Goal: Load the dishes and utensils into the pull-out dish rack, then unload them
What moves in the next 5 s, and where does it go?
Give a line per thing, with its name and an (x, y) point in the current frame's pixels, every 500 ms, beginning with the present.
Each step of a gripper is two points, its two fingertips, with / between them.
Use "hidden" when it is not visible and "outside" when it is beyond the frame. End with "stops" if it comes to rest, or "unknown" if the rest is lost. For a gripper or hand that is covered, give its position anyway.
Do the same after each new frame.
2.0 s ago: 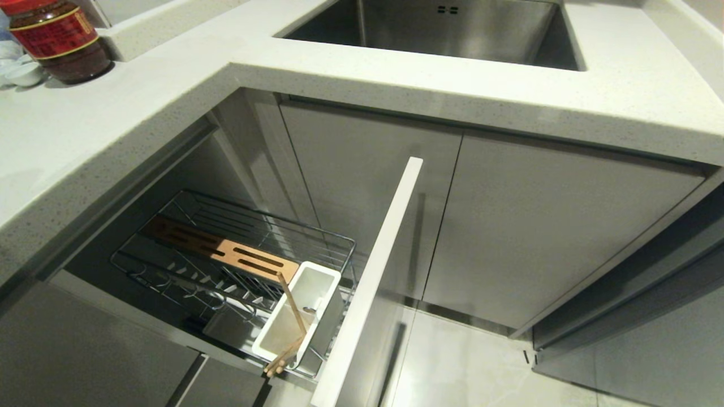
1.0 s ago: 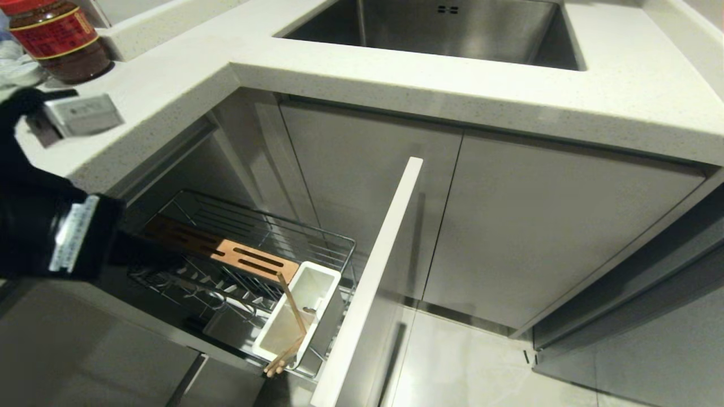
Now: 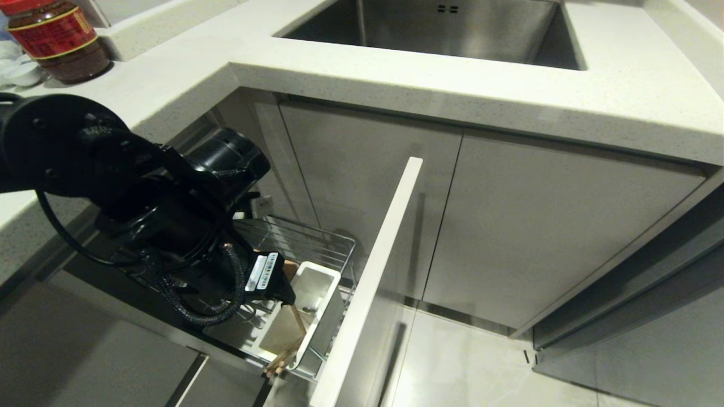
wooden chopstick: (294, 304) (294, 304) (294, 304) (294, 304) (293, 307) (290, 309) (282, 298) (266, 280) (217, 219) (131, 96) (84, 2)
bundle of wooden chopsticks: (286, 355) (286, 355) (286, 355) (286, 355) (288, 349) (297, 332) stops
robot's left gripper: (243, 302)/(291, 304) (248, 304)/(305, 305) (253, 299)/(314, 296) (255, 300)/(312, 298) (283, 297)/(285, 297) (285, 299)/(289, 299) (268, 276)/(271, 276) (235, 246)/(239, 246) (161, 183)/(166, 181) outside outside

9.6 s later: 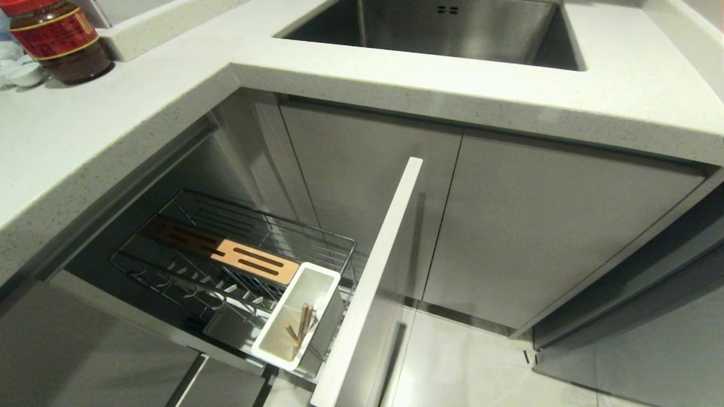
gray pull-out dish rack drawer: (283, 288) (283, 288) (283, 288) (283, 288) (283, 288) (283, 288) (272, 285) (256, 281) (240, 276) (217, 265) (196, 253)
robot's left gripper: outside outside outside (290, 166)/(291, 165) (374, 263)/(376, 263) (401, 301)/(403, 301) (379, 279)/(381, 279) (332, 252)/(333, 252) (276, 227)/(277, 227) (215, 210)/(216, 210) (183, 206)/(184, 206)

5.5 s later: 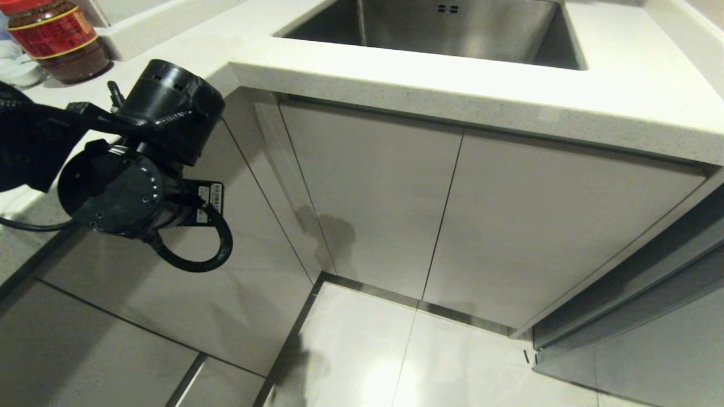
gray pull-out dish rack drawer: (188, 249) (188, 249) (188, 249) (188, 249) (188, 249) (188, 249) (188, 249) (188, 249) (188, 249) (201, 256) (220, 269)
robot's left gripper: (181, 208)/(183, 208) (222, 213)/(224, 213) (208, 177)/(210, 177) outside outside outside outside outside stops

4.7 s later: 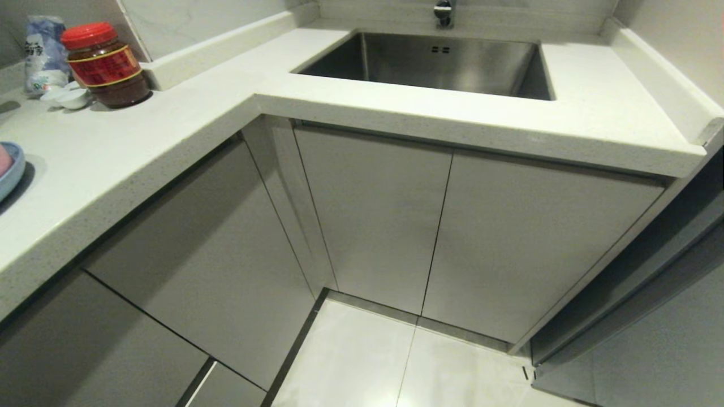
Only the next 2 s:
gray pull-out dish rack drawer: (212, 262) (228, 276) (242, 290) (254, 303) (256, 309)

